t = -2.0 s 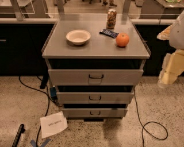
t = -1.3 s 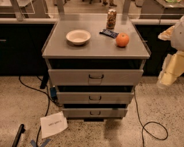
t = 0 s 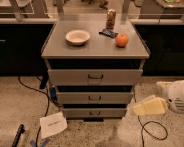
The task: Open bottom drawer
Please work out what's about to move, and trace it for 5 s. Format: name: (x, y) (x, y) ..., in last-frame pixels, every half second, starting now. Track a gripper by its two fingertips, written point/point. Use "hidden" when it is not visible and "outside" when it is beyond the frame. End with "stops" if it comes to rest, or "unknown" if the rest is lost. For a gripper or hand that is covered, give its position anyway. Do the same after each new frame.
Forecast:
robot gripper with yellow fingers: (130, 111)/(157, 83) (130, 112)/(158, 84) (123, 119)/(156, 95) (122, 112)/(152, 96) (126, 105)/(143, 96) (131, 102)/(136, 99) (129, 105)/(131, 103) (121, 115)/(123, 114) (114, 121)/(116, 120) (114, 121)/(116, 120) (113, 122)/(114, 121)

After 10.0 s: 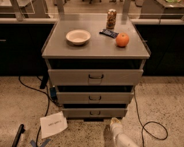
robot gripper with yellow fingers: (113, 118)/(115, 118) (115, 114)/(117, 114) (116, 113)/(118, 112) (116, 112)/(118, 111) (116, 111)/(118, 110) (116, 109)/(118, 109) (116, 107)/(118, 107) (116, 105)/(118, 104) stops

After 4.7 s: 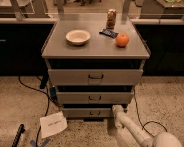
grey drawer with black handle: (95, 111) (95, 111) (95, 112) (95, 112) (95, 113) (95, 114) (95, 116) (95, 117) (95, 118) (95, 119) (95, 121)
robot gripper with yellow fingers: (116, 104)/(118, 103) (116, 105)/(118, 105) (116, 106)/(118, 106) (115, 107)/(117, 107) (115, 109)/(117, 109) (114, 112)/(116, 111) (114, 114)/(115, 114) (113, 117)/(115, 116) (112, 118)/(114, 117) (112, 120)/(114, 119) (112, 123)/(114, 123)

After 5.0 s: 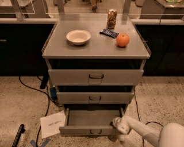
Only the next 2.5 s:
grey drawer with black handle: (95, 121) (95, 123) (95, 125) stops
robot gripper with yellow fingers: (112, 123)/(114, 123) (112, 125)/(114, 124) (112, 127)/(113, 126) (112, 128)/(114, 127) (114, 128)/(116, 127) (116, 128)/(118, 127)

